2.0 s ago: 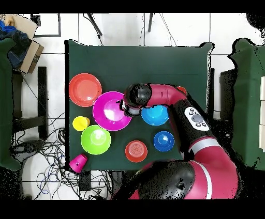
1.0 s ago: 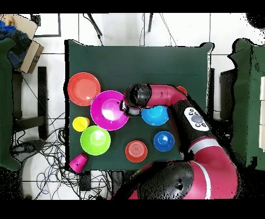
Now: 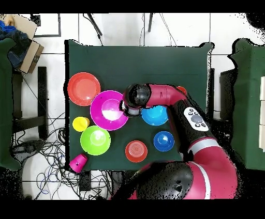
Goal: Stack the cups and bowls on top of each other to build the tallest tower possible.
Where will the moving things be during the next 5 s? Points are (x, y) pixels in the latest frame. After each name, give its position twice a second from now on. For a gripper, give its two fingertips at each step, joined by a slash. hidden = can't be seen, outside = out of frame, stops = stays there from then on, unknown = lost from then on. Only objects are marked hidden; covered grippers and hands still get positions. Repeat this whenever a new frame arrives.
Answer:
large magenta bowl: (110, 110) (109, 110) (108, 109) (107, 109) (108, 109) (110, 108) (112, 110) (113, 110) (115, 108) (118, 103) (120, 99)
gripper: (128, 110)/(128, 110) (128, 109)/(128, 109) (126, 107)/(126, 107) (126, 107)/(126, 107) (126, 106)/(126, 106) (128, 108)/(128, 108) (129, 111)/(129, 111) (129, 111)/(129, 111) (131, 109)/(131, 109) (133, 107)/(133, 107) (134, 103)/(134, 103)

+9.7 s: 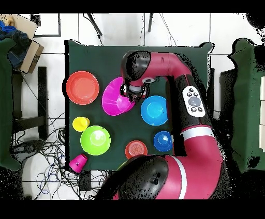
large magenta bowl: (119, 96) (119, 96) (119, 97) (120, 95) (120, 93) (121, 91) (121, 90) stops
gripper: (133, 100)/(133, 100) (133, 100)/(133, 100) (133, 101)/(133, 101) (134, 98)/(134, 98) (135, 96)/(135, 96) (135, 95)/(135, 95) (135, 93)/(135, 93) stops

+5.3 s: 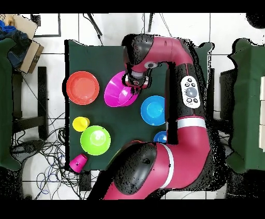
large magenta bowl: (121, 89) (120, 93) (120, 90) (120, 90) (120, 88) (120, 87) (120, 86) (120, 83) (120, 81) (120, 78) (120, 76)
gripper: (135, 92)/(135, 92) (134, 96)/(134, 96) (133, 94)/(133, 94) (133, 94)/(133, 94) (135, 90)/(135, 90) (135, 91)/(135, 91) (135, 90)/(135, 90) (134, 86)/(134, 86) (134, 85)/(134, 85) (135, 82)/(135, 82) (134, 79)/(134, 79)

